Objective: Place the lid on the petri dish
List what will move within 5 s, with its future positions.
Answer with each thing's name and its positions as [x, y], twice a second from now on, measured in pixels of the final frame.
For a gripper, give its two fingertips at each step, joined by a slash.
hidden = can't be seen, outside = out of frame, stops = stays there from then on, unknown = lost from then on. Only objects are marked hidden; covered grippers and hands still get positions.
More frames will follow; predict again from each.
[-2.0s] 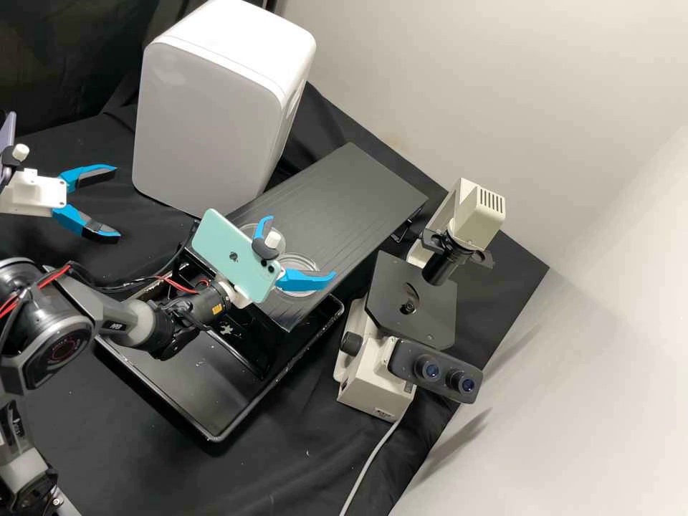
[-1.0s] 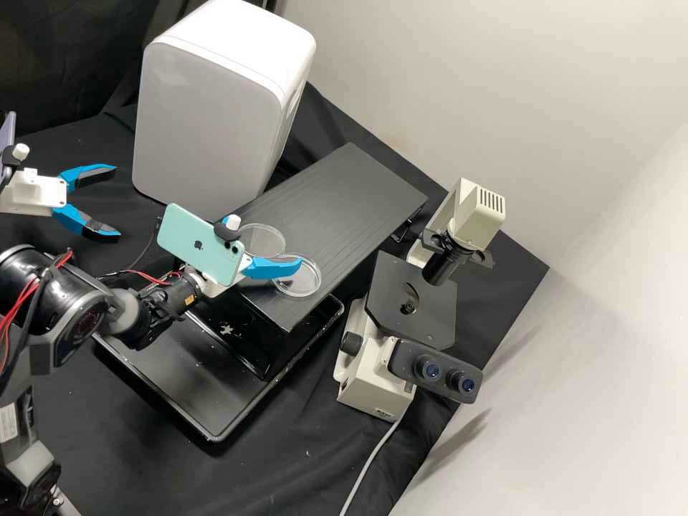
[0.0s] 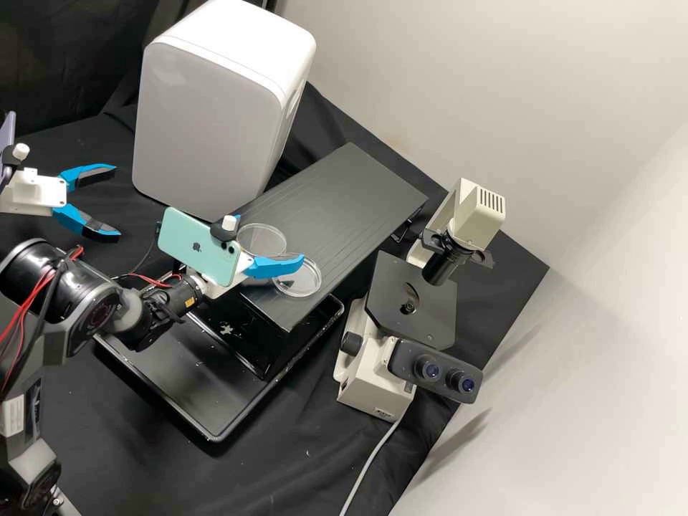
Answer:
clear petri dish lid with yellow tape: [262, 242] [271, 241] [280, 239] [288, 238] [291, 238] [292, 238] [292, 238] [292, 238] [293, 238] [296, 238] [299, 239]
robot's right gripper: [293, 254]/[252, 227] [295, 255]/[254, 229] [296, 255]/[255, 229] [305, 266]/[244, 225] [291, 237]/[226, 200] [276, 240]/[210, 206] [276, 246]/[211, 206] [272, 238]/[206, 195] [290, 251]/[227, 205] [295, 253]/[234, 206] [302, 257]/[244, 208]

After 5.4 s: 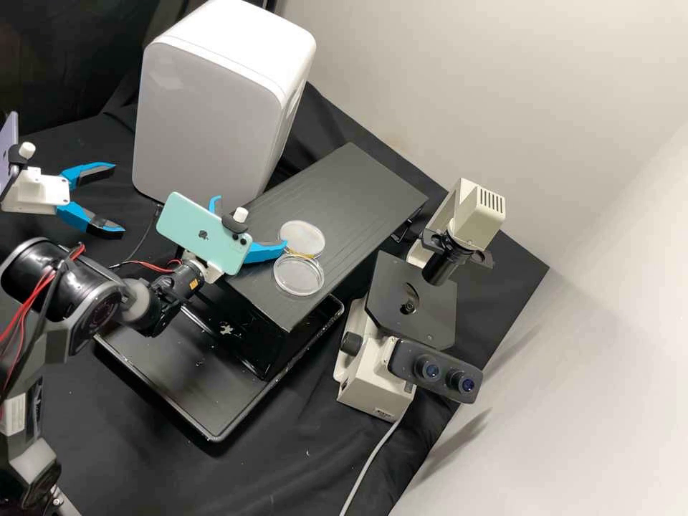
clear petri dish base: [299, 275] [301, 278] [303, 280] [306, 282] [309, 285] [313, 291] stops
robot's right gripper: [283, 246]/[218, 201] [291, 254]/[229, 206] [301, 252]/[241, 204] [312, 263]/[256, 213] [322, 271]/[271, 221] [327, 264]/[276, 215] [320, 253]/[286, 220] [318, 252]/[283, 219] [318, 251]/[283, 218] [309, 246]/[272, 213] [309, 238]/[268, 204]

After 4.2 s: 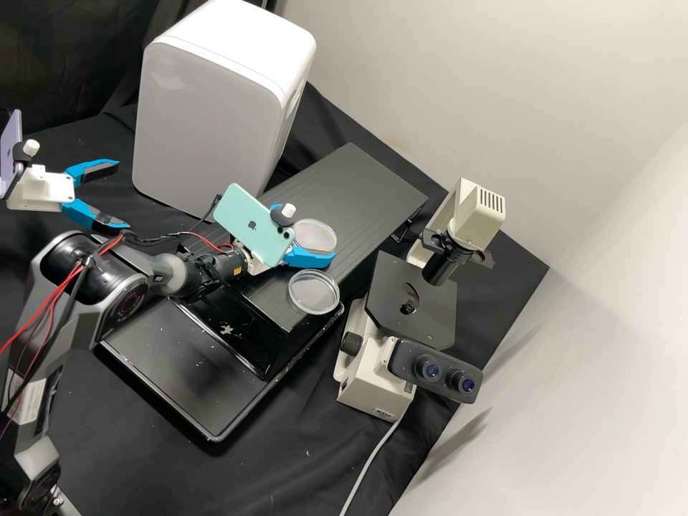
clear petri dish lid with yellow tape: [314, 239] [313, 238] [310, 233] [309, 232] [300, 227] [291, 223] [301, 230] [309, 255] [318, 266] [313, 274] [313, 278]
robot's right gripper: [320, 253]/[286, 220] [318, 252]/[283, 219] [318, 251]/[283, 218] [308, 246]/[272, 213] [309, 239]/[269, 205] [322, 273]/[285, 236] [328, 285]/[293, 246] [324, 296]/[289, 256] [329, 301]/[294, 259] [328, 302]/[294, 260] [332, 313]/[280, 250]

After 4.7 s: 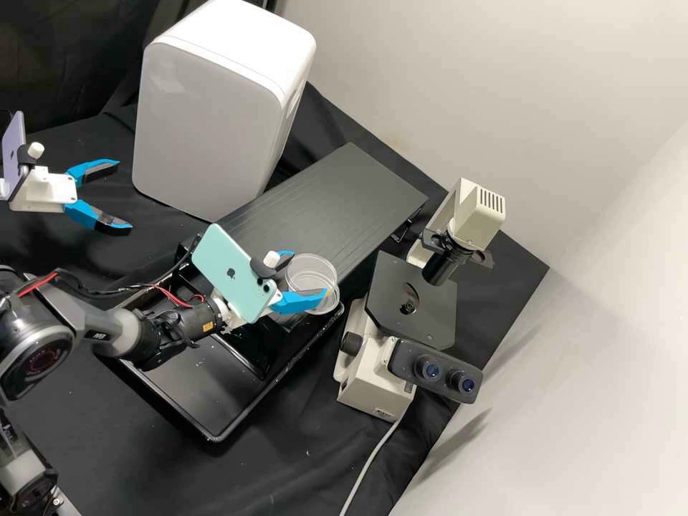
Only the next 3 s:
robot's right gripper: [323, 294]/[287, 255] [326, 297]/[291, 256] [328, 302]/[294, 260] [327, 301]/[293, 259] [330, 311]/[278, 249] [330, 311]/[278, 249] [331, 324]/[282, 261]

